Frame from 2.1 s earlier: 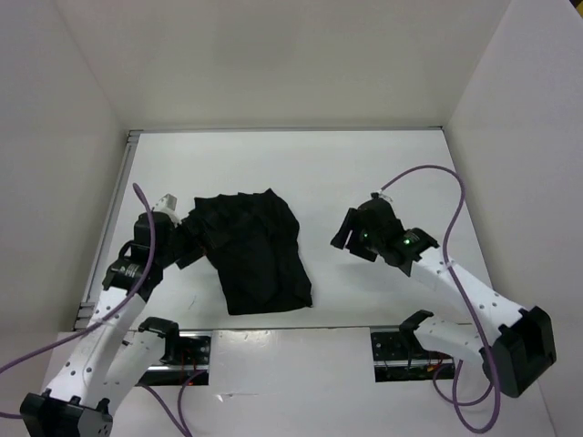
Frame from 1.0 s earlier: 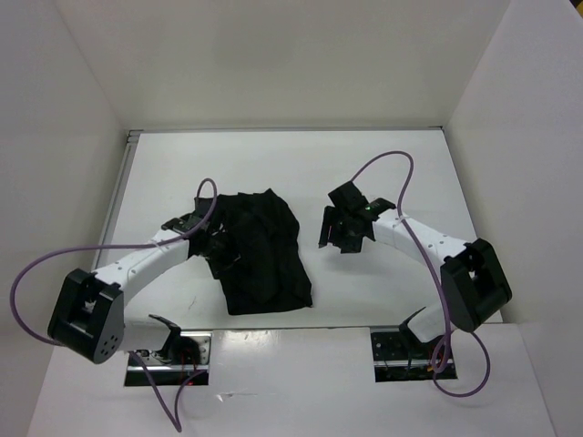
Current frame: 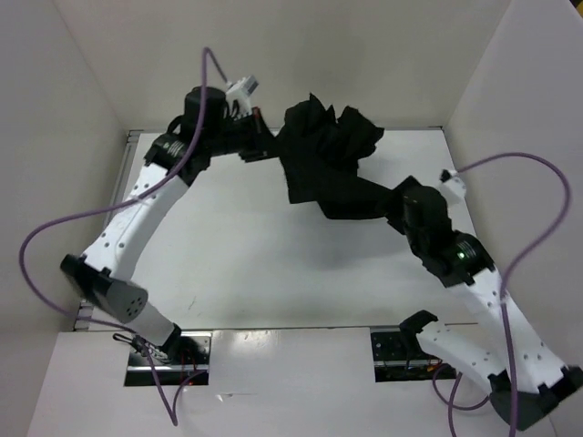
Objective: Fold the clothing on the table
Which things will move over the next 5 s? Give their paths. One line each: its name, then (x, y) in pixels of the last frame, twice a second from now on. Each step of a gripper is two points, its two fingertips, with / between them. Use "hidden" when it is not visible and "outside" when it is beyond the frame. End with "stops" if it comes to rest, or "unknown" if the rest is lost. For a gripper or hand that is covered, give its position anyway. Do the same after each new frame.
black pleated skirt: (330, 160) (301, 216) (294, 228) (293, 228) (296, 217) (300, 203) (294, 203) (289, 202) (295, 201) stops
robot's left gripper: (289, 152)/(289, 152) (230, 262)/(254, 253) (228, 277)/(251, 268) (243, 283)/(251, 280) (289, 209)/(289, 209) (254, 238)/(254, 238) (250, 246)/(250, 246) (240, 241)/(240, 241) (231, 246)/(249, 237) (251, 257)/(262, 249) (258, 251)/(258, 251)
robot's right gripper: (380, 196)/(398, 211) (363, 205)/(382, 217) (344, 254)/(361, 261) (342, 260)/(359, 266) (365, 209)/(381, 220) (358, 226)/(372, 235) (346, 242)/(354, 248) (347, 248)/(347, 248) (361, 244)/(361, 244) (359, 245)/(359, 245) (356, 238)/(365, 242)

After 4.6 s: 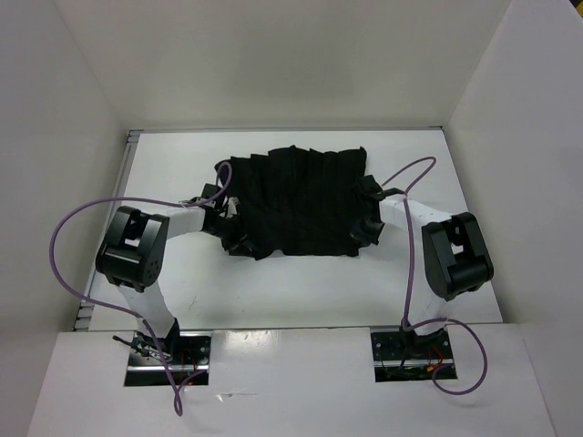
black pleated skirt: (296, 201) (299, 202) (301, 201) (309, 174) (319, 152) (305, 218) (303, 238) (304, 225) (313, 168) (318, 165) (310, 225)
robot's left gripper: (254, 255)/(261, 250) (255, 251)/(255, 251) (250, 252)/(250, 252) (256, 216)/(256, 216) (245, 148)/(245, 148) (238, 248)/(238, 248) (232, 193)/(232, 193) (260, 166)/(260, 166) (242, 104)/(242, 104) (244, 169)/(244, 169) (233, 263)/(233, 263)
robot's right gripper: (358, 246)/(358, 246) (356, 237)/(365, 241) (356, 251)/(363, 255) (357, 207)/(357, 207) (377, 155)/(377, 155) (360, 254)/(360, 254) (369, 226)/(369, 226) (358, 184)/(358, 184) (366, 102)/(366, 102) (354, 206)/(354, 206) (359, 277)/(359, 277)

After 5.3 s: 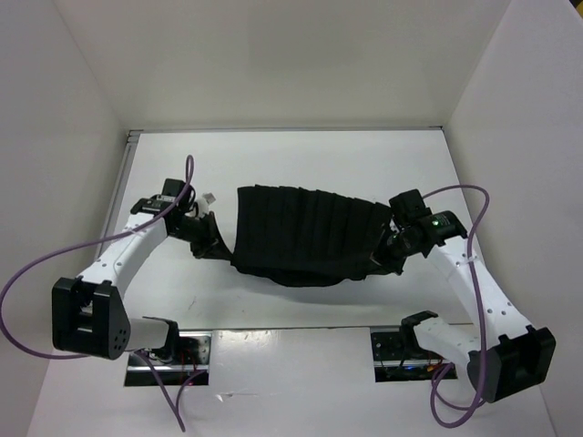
black pleated skirt: (308, 235) (311, 219) (314, 204) (320, 197) (322, 196) (322, 196) (322, 196) (323, 197) (321, 197) (314, 199) (296, 204)
robot's left gripper: (232, 257)/(232, 257) (242, 219)/(242, 219) (251, 194)/(251, 194) (258, 181)/(258, 181) (229, 165)/(251, 152) (231, 201)/(254, 193) (245, 206)/(264, 199) (270, 213)/(273, 211) (269, 210)/(269, 210) (263, 206)/(263, 206) (280, 191)/(280, 191)
robot's right gripper: (364, 272)/(364, 272) (369, 244)/(369, 244) (373, 219)/(373, 219) (373, 203)/(373, 203) (383, 166)/(401, 180) (376, 192)/(396, 204) (375, 193)/(394, 206) (368, 191)/(389, 205) (339, 215)/(339, 215) (317, 213)/(317, 213) (278, 224)/(278, 224)

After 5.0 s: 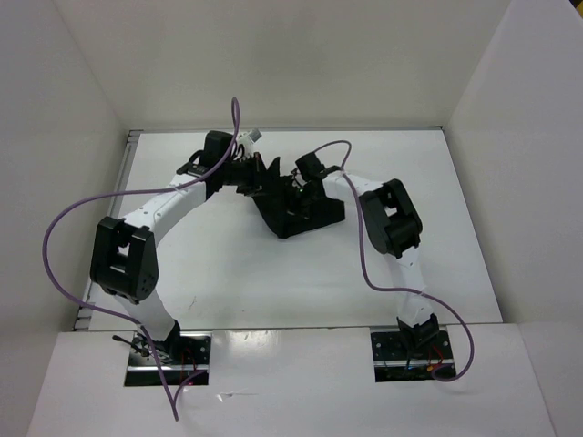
black pleated skirt: (297, 204) (283, 207) (287, 206) (286, 206) (286, 206) (289, 207) (285, 203) (281, 204) stops
robot's left gripper: (280, 191)/(280, 191) (285, 195)/(285, 195) (275, 192)/(275, 192) (281, 194)/(281, 194) (303, 203)/(303, 203) (309, 209)/(323, 204) (310, 167)/(330, 159) (271, 190)/(291, 180) (315, 156)/(332, 149) (251, 143)/(273, 133) (217, 207)/(239, 192)
robot's right gripper: (278, 224)/(278, 224) (267, 227)/(267, 227) (305, 187)/(309, 189) (330, 202)/(334, 203) (318, 215)/(321, 216) (317, 216)/(320, 217) (341, 188)/(346, 190) (318, 182)/(324, 184) (336, 196)/(342, 199) (315, 170)/(327, 173) (271, 177)/(281, 176)

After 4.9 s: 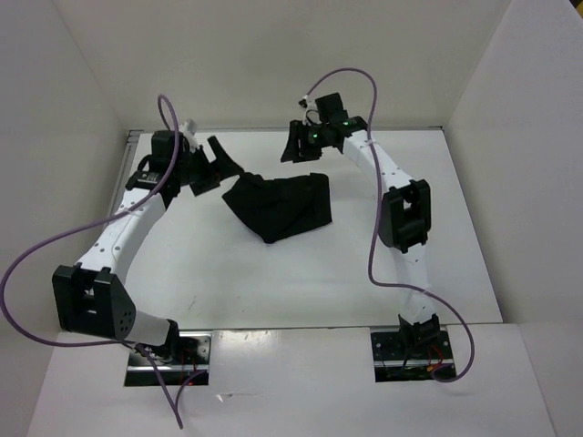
black pleated skirt: (280, 205) (281, 205) (289, 206) (297, 207) (304, 208) stops
robot's left gripper: (220, 182)/(242, 169) (218, 209)/(239, 194) (223, 212)/(243, 197) (227, 216)/(247, 201) (230, 218)/(249, 203) (229, 220)/(249, 205) (229, 221)/(249, 206) (228, 221)/(248, 205) (228, 228)/(247, 213) (228, 231)/(248, 217) (225, 231)/(245, 217)
robot's right gripper: (282, 161)/(292, 161) (267, 196)/(276, 195) (285, 194)/(285, 194) (327, 218)/(331, 219) (304, 170)/(314, 169) (296, 184)/(304, 182) (319, 167)/(319, 167) (334, 172)/(347, 173) (332, 192)/(333, 192) (344, 217)/(344, 217) (346, 189)/(356, 193)

